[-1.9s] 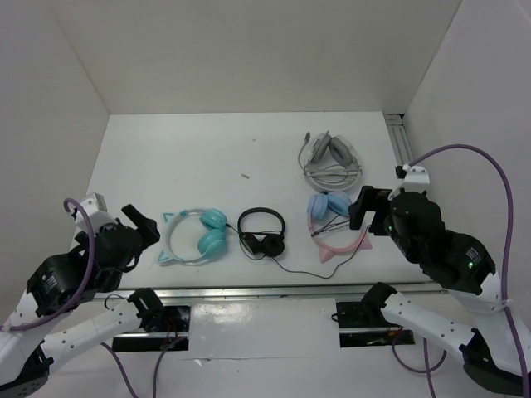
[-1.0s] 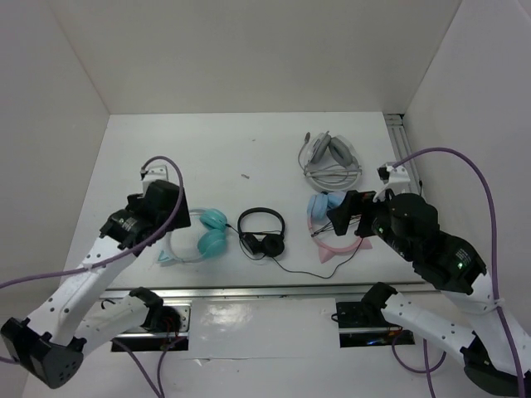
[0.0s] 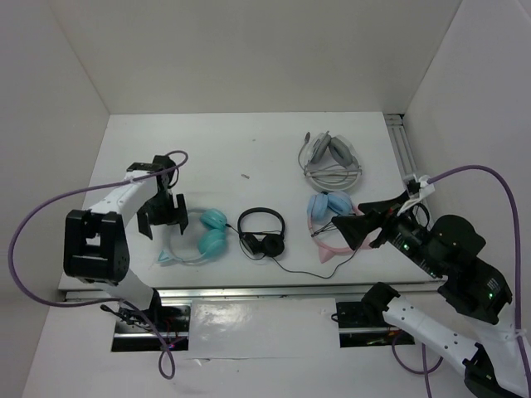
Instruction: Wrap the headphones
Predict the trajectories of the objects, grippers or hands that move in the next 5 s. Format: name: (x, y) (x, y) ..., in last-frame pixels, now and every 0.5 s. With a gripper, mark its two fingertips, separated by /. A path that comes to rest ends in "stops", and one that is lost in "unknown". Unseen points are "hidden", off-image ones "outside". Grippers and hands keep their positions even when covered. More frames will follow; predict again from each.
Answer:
teal cat-ear headphones: (196, 236) (196, 236) (196, 236) (196, 236) (197, 235) (197, 235) (197, 223) (205, 180) (178, 173) (162, 150) (143, 161)
robot's left gripper: (152, 238)/(179, 232) (144, 244)/(171, 236) (151, 248)/(175, 242) (159, 246)/(174, 242) (166, 247)/(170, 246) (166, 247)/(171, 246) (164, 234)/(168, 233) (167, 187)/(172, 187) (137, 182)/(142, 181) (118, 161)/(123, 160) (103, 173)/(109, 171)
robot's right gripper: (333, 215)/(358, 204) (338, 215)/(363, 203) (345, 213)/(369, 199) (347, 210)/(372, 197) (353, 208)/(377, 194) (350, 204)/(375, 191) (346, 203)/(371, 189) (336, 197)/(361, 185) (305, 208)/(322, 184) (256, 208)/(267, 181) (229, 203)/(244, 177)

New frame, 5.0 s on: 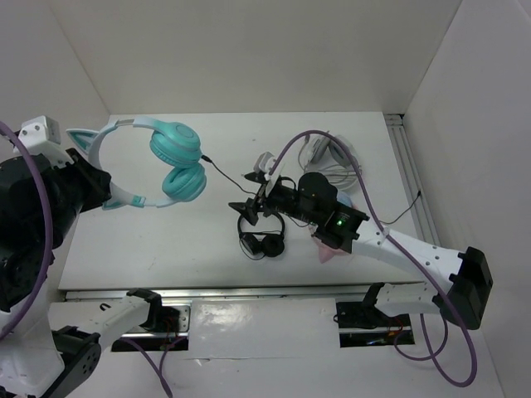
teal cat-ear headphones: (143, 162) (128, 157) (117, 155) (105, 153) (189, 184) (241, 231) (258, 252) (245, 248) (223, 258) (201, 212) (185, 155)
robot's left gripper: (103, 174)/(108, 172) (86, 172)/(92, 170) (65, 175)/(71, 171) (66, 172)/(72, 169) (144, 184)/(149, 184) (206, 203)/(210, 205) (227, 219)/(230, 223) (207, 214)/(211, 218) (197, 212)/(200, 216) (169, 188)/(173, 190) (154, 166)/(157, 164)
robot's right gripper: (229, 203)/(244, 177) (248, 199)/(252, 192) (255, 202)/(263, 191) (264, 196)/(264, 196) (265, 187)/(265, 187) (275, 183)/(275, 183) (288, 170)/(288, 170) (298, 155)/(298, 155) (279, 170)/(279, 170) (258, 196)/(258, 196) (229, 236)/(229, 236)

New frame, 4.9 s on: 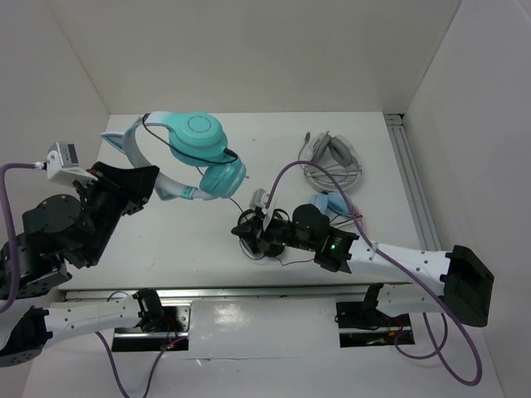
teal cat-ear headphones: (184, 156) (193, 150) (195, 148) (217, 186) (229, 239) (228, 262) (225, 277) (224, 238) (225, 205) (226, 196) (226, 194)
robot's left gripper: (154, 168)/(158, 166) (152, 152)/(157, 149) (152, 165)/(157, 163) (172, 191)/(177, 190) (190, 221)/(195, 222) (205, 246)/(209, 249) (199, 241)/(202, 245) (193, 210)/(197, 213) (180, 187)/(184, 188) (182, 183)/(186, 183) (184, 182)/(188, 183)
robot's right gripper: (232, 230)/(232, 230) (220, 268)/(220, 266) (220, 290)/(219, 283) (219, 280)/(219, 280) (241, 243)/(241, 243) (269, 211)/(269, 211) (274, 182)/(275, 181) (245, 208)/(246, 205) (238, 215)/(240, 212) (235, 218)/(239, 211) (233, 224)/(238, 215)

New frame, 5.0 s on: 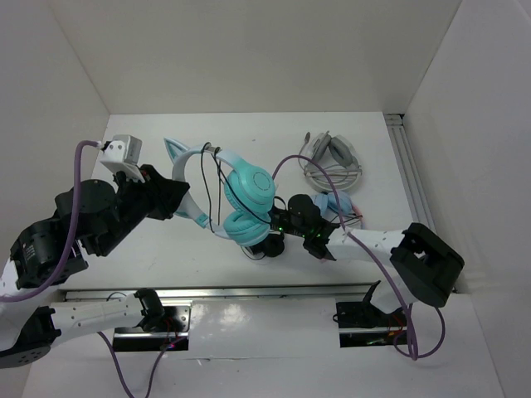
teal cat-ear headphones: (226, 194) (218, 197) (216, 197) (215, 197) (214, 197) (212, 198) (206, 194) (193, 171) (211, 180) (221, 216) (236, 255)
robot's left gripper: (183, 182)/(188, 183) (178, 185)/(182, 185) (176, 184)/(180, 185) (176, 185)/(180, 186) (175, 186)/(180, 186) (173, 186)/(178, 186) (172, 186)/(176, 187) (149, 174)/(154, 173) (167, 181)/(172, 180) (176, 209)/(181, 210) (203, 231)/(206, 233)
robot's right gripper: (233, 224)/(238, 215) (230, 221)/(232, 217) (229, 224)/(229, 222) (227, 222)/(228, 219) (221, 223)/(223, 218) (219, 224)/(221, 220) (217, 221)/(217, 221) (214, 262)/(214, 262) (215, 272)/(215, 272) (231, 247)/(231, 247) (241, 247)/(241, 247)

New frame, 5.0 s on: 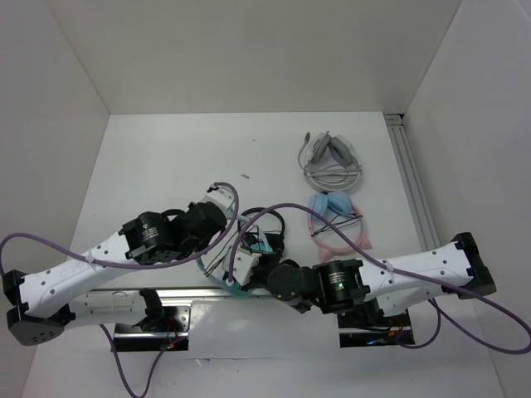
teal cat-ear headphones: (236, 255) (236, 256) (241, 256) (246, 248) (250, 240) (254, 236) (247, 243) (245, 235) (257, 198) (257, 172) (256, 166)
robot's left gripper: (201, 230)/(205, 232) (206, 229)/(210, 232) (214, 231)/(217, 235) (218, 217)/(222, 220) (218, 216)/(222, 219) (223, 211)/(227, 213) (213, 220)/(216, 223) (210, 212)/(214, 214) (237, 168)/(240, 170) (240, 139)/(242, 142) (240, 143)/(242, 145)
robot's right gripper: (241, 247)/(241, 247) (255, 233)/(255, 233) (259, 227)/(259, 226) (272, 209)/(274, 206) (274, 207)/(285, 194) (280, 199)/(294, 184) (288, 192)/(312, 173) (292, 191)/(325, 170) (301, 193)/(334, 176) (287, 218)/(314, 195) (278, 231)/(302, 207)

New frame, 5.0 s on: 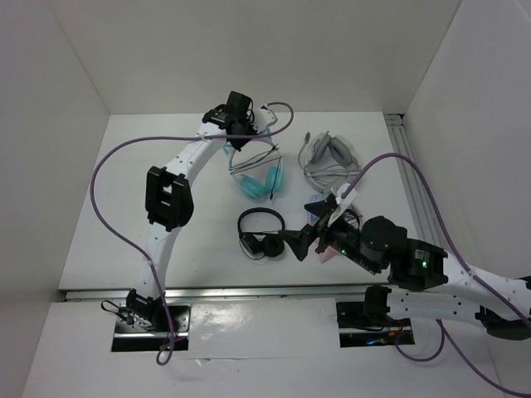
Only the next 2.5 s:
robot's left gripper: (241, 142)/(243, 145) (243, 146)/(245, 149) (246, 139)/(253, 149) (215, 108)/(239, 121) (142, 150)/(176, 146) (138, 230)/(163, 234)
robot's right gripper: (279, 230)/(303, 206) (275, 232)/(299, 208) (274, 234)/(298, 210) (276, 231)/(301, 208) (294, 210)/(325, 195) (362, 208)/(390, 201)

